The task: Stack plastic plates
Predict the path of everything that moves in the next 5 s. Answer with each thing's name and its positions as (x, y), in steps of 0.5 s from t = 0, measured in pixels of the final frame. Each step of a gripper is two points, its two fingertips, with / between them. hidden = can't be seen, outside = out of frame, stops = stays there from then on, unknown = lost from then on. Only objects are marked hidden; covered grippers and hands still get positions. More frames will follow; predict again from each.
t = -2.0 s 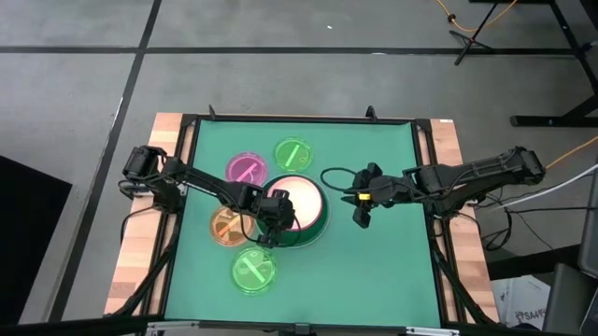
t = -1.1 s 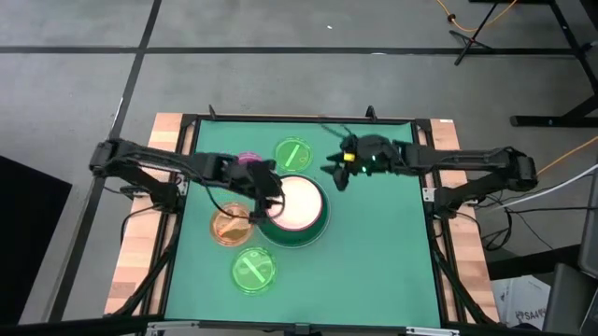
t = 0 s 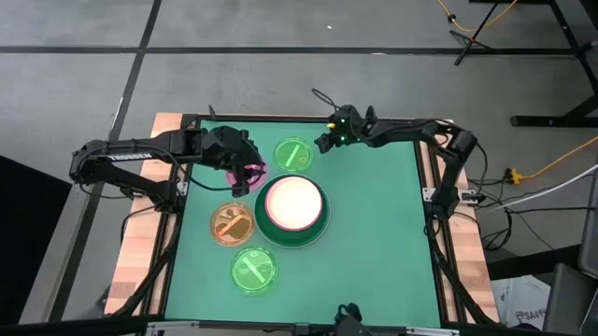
robot's right gripper: (315, 141)/(322, 138) (310, 151)/(316, 147) (310, 152)/(316, 148) (309, 156)/(316, 152) (308, 157)/(314, 154) (308, 157)/(314, 154) (309, 158)/(313, 155) (309, 157)/(312, 155) (311, 155)/(311, 154) (311, 154)/(311, 154) (310, 142)/(310, 142)

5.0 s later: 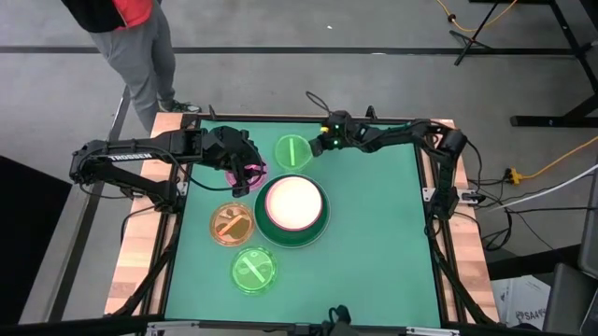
translucent green plate: (293, 152) (283, 154) (284, 176) (292, 198) (293, 199) stops
robot's left gripper: (265, 166)/(265, 172) (265, 166)/(265, 172) (265, 166)/(265, 173) (265, 166)/(265, 173) (265, 166)/(265, 173) (265, 166)/(265, 173) (257, 154)/(258, 160) (241, 142)/(244, 147) (228, 155)/(232, 159) (225, 161)/(230, 163) (225, 167)/(229, 168)
robot's right gripper: (310, 142)/(310, 142) (297, 131)/(297, 131) (294, 160)/(294, 160) (301, 179)/(301, 179) (302, 179)/(302, 179) (302, 179)/(303, 177) (301, 178)/(302, 176) (305, 175)/(306, 173) (310, 170)/(311, 168) (310, 179)/(310, 176) (310, 179)/(310, 177)

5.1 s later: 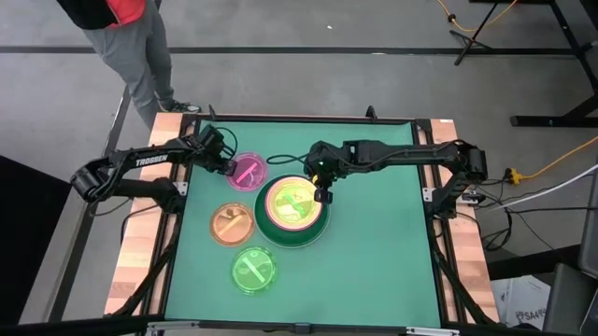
translucent pink plate: (246, 172) (246, 172) (244, 171) (248, 171) (258, 165) (270, 159) (282, 175) (291, 196) (296, 203) stops
robot's left gripper: (225, 168)/(229, 169) (224, 169)/(229, 170) (226, 170)/(228, 170) (229, 169)/(229, 169) (241, 161)/(241, 161) (251, 148)/(251, 148) (266, 166)/(266, 166) (271, 187)/(271, 187) (279, 194)/(279, 194) stops
robot's right gripper: (310, 179)/(310, 177) (310, 179)/(310, 177) (310, 179)/(310, 177) (314, 181)/(315, 178) (324, 174)/(324, 171) (328, 175)/(328, 173) stops

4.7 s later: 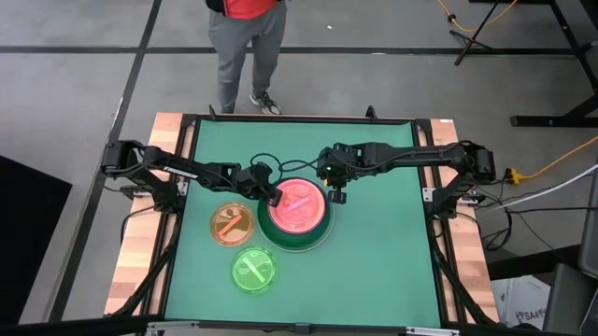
robot's left gripper: (278, 194)/(278, 194) (277, 192)/(279, 193) (279, 191)/(282, 193) (277, 188)/(279, 191) (264, 185)/(267, 187) (235, 194)/(238, 196) (217, 200)/(220, 203) (211, 212)/(215, 214) (209, 217)/(213, 219) (207, 224)/(211, 225) (210, 229)/(214, 230)

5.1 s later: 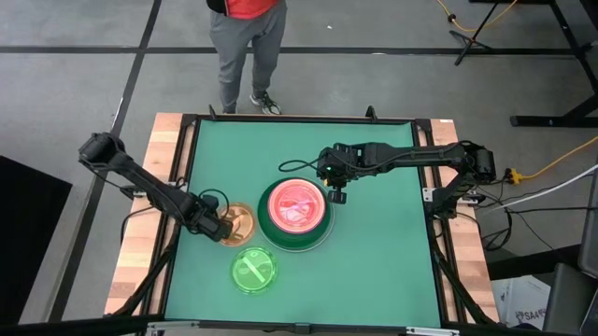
translucent orange plate: (234, 224) (235, 225) (236, 232) (237, 235) (238, 234) (238, 235) (233, 240) (263, 222) (282, 207) (296, 199) (306, 203)
translucent green plate: (253, 270) (253, 270) (255, 276) (258, 289) stops
robot's left gripper: (211, 229)/(215, 231) (213, 230)/(217, 232) (214, 231)/(216, 231) (215, 231)/(215, 231) (217, 229)/(217, 229) (219, 227)/(219, 227) (212, 232)/(212, 232) (243, 223)/(243, 223) (261, 208)/(261, 208) (275, 204)/(275, 204) (286, 206)/(286, 206)
robot's right gripper: (327, 178)/(328, 175) (327, 178)/(328, 175) (328, 178)/(328, 176) (333, 174)/(333, 171) (351, 170)/(351, 167) (364, 174)/(364, 171) (369, 175)/(370, 173) (369, 176)/(370, 174) (367, 180)/(367, 178) (367, 188)/(368, 186) (368, 191)/(368, 189)

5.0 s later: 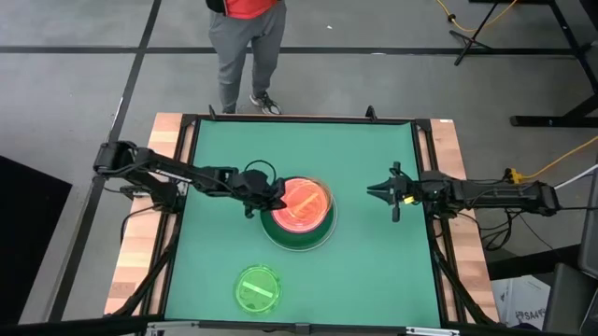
robot's left gripper: (286, 206)/(286, 206) (278, 210)/(278, 210) (276, 209)/(276, 209) (276, 208)/(277, 207) (276, 209)/(279, 207) (277, 203)/(280, 202) (279, 225)/(281, 227) (275, 241)/(276, 243) (275, 259)/(277, 262) (248, 276)/(252, 279) (239, 266)/(243, 268)

